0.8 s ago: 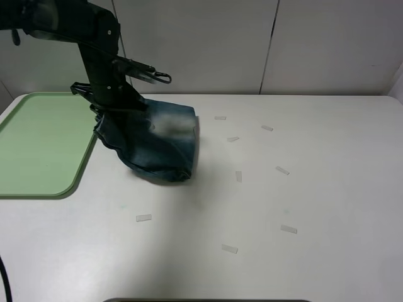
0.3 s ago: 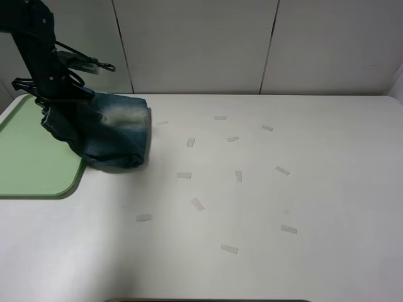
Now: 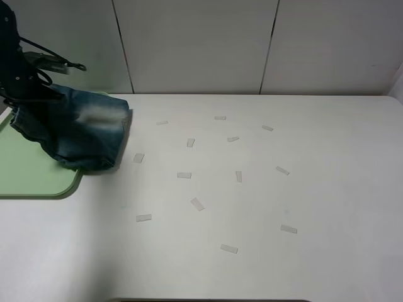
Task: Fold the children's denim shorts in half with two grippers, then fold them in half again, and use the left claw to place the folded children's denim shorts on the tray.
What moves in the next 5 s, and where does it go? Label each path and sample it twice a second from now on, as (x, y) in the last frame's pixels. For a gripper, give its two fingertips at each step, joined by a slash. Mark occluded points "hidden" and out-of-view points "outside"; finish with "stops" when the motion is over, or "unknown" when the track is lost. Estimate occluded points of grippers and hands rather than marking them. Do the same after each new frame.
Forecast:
folded denim shorts: (74, 126) (60, 126) (46, 126) (40, 128) (37, 131) stops
left gripper: (45, 125)/(42, 122) (31, 126)/(27, 123) (17, 127)/(12, 124) (15, 120)/(5, 118) (18, 110)/(0, 109) outside outside outside outside outside outside

